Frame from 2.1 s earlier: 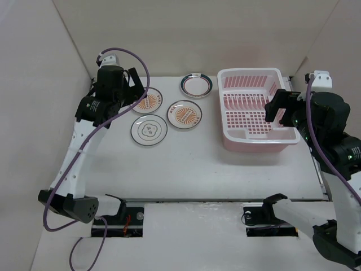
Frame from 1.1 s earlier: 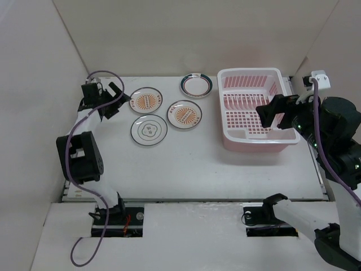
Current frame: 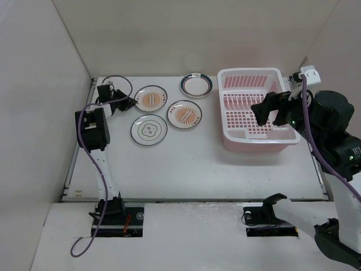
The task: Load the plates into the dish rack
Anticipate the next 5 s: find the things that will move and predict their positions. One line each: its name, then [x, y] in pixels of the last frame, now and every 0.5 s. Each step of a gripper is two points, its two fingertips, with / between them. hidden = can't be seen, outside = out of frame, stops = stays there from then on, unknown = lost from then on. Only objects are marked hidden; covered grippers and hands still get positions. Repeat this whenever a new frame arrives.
plate with orange sunburst pattern: [151, 98] [150, 93] [148, 89] [154, 89] [157, 96] [158, 97] [184, 86] [237, 62] [231, 89] [231, 92] [231, 94]
robot's left gripper: [136, 103]/[137, 102] [135, 99]/[136, 98] [130, 89]/[131, 88] [136, 93]/[136, 92] [142, 99]/[142, 98] [142, 96]/[143, 95] [138, 85]/[146, 68] [130, 101]/[143, 88] [129, 109]/[144, 97] stops
robot's right gripper: [253, 105]/[277, 99] [244, 102]/[268, 97] [196, 111]/[213, 96] [165, 111]/[174, 91] [162, 108]/[171, 91] [161, 110]/[161, 110] [169, 109]/[169, 109] [235, 66]/[235, 66] [230, 88]/[230, 88] [230, 91]/[230, 91] [231, 93]/[232, 93]

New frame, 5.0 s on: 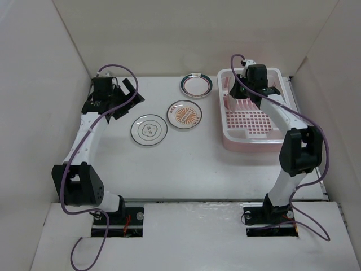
white plate with black line pattern: [149, 130] [149, 130] [149, 130] [149, 130] [149, 130] [149, 130] [150, 129] [151, 127] [143, 110] [145, 101] [157, 101]
robot's left gripper: [128, 111]/[143, 99] [129, 112]/[144, 101] [129, 114]/[145, 102] [133, 147]/[145, 132] [135, 143]/[143, 129] [136, 141]/[141, 132] [137, 141]/[139, 136] [138, 139]/[138, 138] [127, 121]/[127, 120] [133, 111]/[134, 110] [143, 108]/[143, 107]
robot's right gripper: [231, 93]/[232, 93] [228, 92]/[235, 92] [226, 85]/[244, 85] [220, 76]/[235, 70] [212, 81]/[225, 74] [212, 82]/[225, 74] [213, 81]/[226, 73] [214, 81]/[227, 73] [189, 92]/[204, 78] [164, 121]/[171, 102] [166, 118]/[172, 99]

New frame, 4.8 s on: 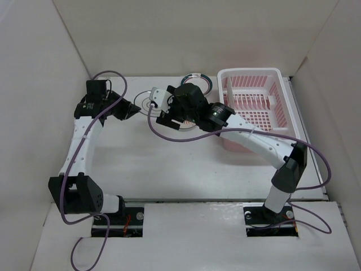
white plate with black line pattern: [153, 104] [162, 98] [160, 103] hidden [228, 65] [237, 79] [243, 89] [241, 93] stops
robot's left gripper: [139, 109]/[140, 108] [147, 104]/[147, 103] [144, 101]/[145, 100] [135, 99]/[144, 82] [127, 110]/[147, 98] [126, 108]/[146, 96] [127, 107]/[147, 96] [128, 107]/[147, 97] [129, 108]/[149, 98] [130, 109]/[150, 99] [148, 113]/[166, 105]
robot's right gripper: [166, 119]/[172, 99] [167, 118]/[172, 102] [167, 114]/[168, 112] [174, 107]/[174, 105] [247, 63]/[248, 63] [243, 83]/[244, 83] [242, 92]/[243, 92] [241, 96]/[242, 96] [240, 96]/[242, 95] [234, 93]/[250, 93] [251, 70]/[272, 72]

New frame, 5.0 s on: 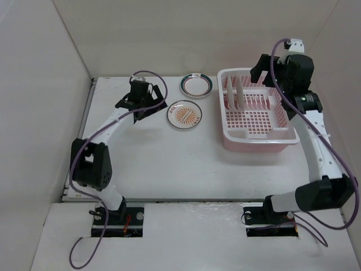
plate with orange sunburst pattern: [184, 114] [184, 114] [184, 114] [185, 113] [169, 101] [166, 108] [165, 106] [181, 98] [261, 54] [262, 77] [253, 87]
robot's left gripper: [149, 113]/[166, 105] [163, 121]/[177, 113] [169, 118]/[177, 112] [170, 117]/[171, 117] [153, 100]/[153, 99] [153, 109]/[153, 108] [149, 105]/[149, 103] [148, 95]/[157, 79] [138, 101]/[151, 87] [147, 106]/[163, 96] [147, 105]/[163, 96]
robot's right gripper: [251, 70]/[272, 72] [240, 71]/[261, 68] [241, 68]/[262, 64] [229, 71]/[250, 64] [186, 117]/[198, 98] [174, 124]/[182, 105] [172, 119]/[172, 119] [174, 116]/[175, 115] [252, 65]/[253, 65] [259, 85]/[260, 85] [251, 91]/[252, 91]

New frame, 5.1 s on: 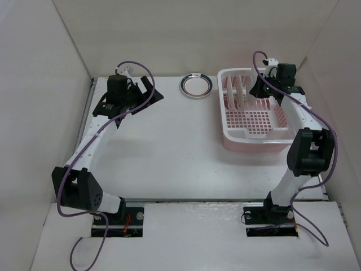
plate with green and red rim: [196, 85] [196, 85] [196, 85] [196, 85] [196, 85] [196, 85] [196, 85] [196, 86] [187, 91] [167, 100] [168, 90]
robot's left gripper: [147, 105]/[163, 96] [147, 105]/[163, 97] [146, 105]/[163, 97] [149, 106]/[165, 98] [166, 114]/[177, 103] [179, 98]/[186, 86] [183, 92]/[188, 81] [186, 92]/[186, 91] [177, 102]/[178, 101] [155, 102]/[156, 102] [152, 96]/[153, 95]
robot's right gripper: [251, 92]/[251, 92] [252, 94]/[252, 94] [251, 94]/[255, 94] [254, 80]/[273, 79] [252, 62]/[272, 57] [225, 87]/[244, 76] [224, 88]/[242, 77] [222, 89]/[241, 77] [198, 96]/[216, 85] [184, 126]/[195, 107] [177, 126]/[185, 107]

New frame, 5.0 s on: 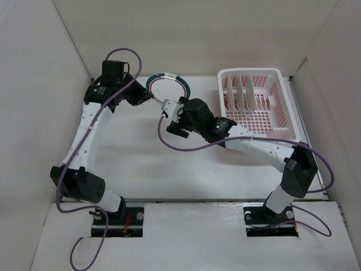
plate with green and red rim: [168, 89] [165, 99] [165, 98] [164, 100] [178, 92] [280, 57] [275, 70] [267, 85] [265, 87] [264, 89] [263, 92]
robot's left gripper: [152, 96]/[153, 95] [149, 102]/[150, 101] [151, 102]/[152, 101] [149, 98]/[150, 96] [147, 92]/[159, 77] [136, 110]/[153, 98] [135, 109]/[152, 99] [134, 105]/[152, 95] stops
robot's right gripper: [177, 126]/[185, 107] [175, 115]/[184, 95] [173, 115]/[180, 96] [170, 110]/[170, 110] [179, 102]/[179, 101] [270, 66]/[272, 66] [271, 79]/[272, 79] [266, 89]/[267, 89] [264, 90]/[265, 90] [264, 92]/[265, 92] [261, 95]/[266, 95]

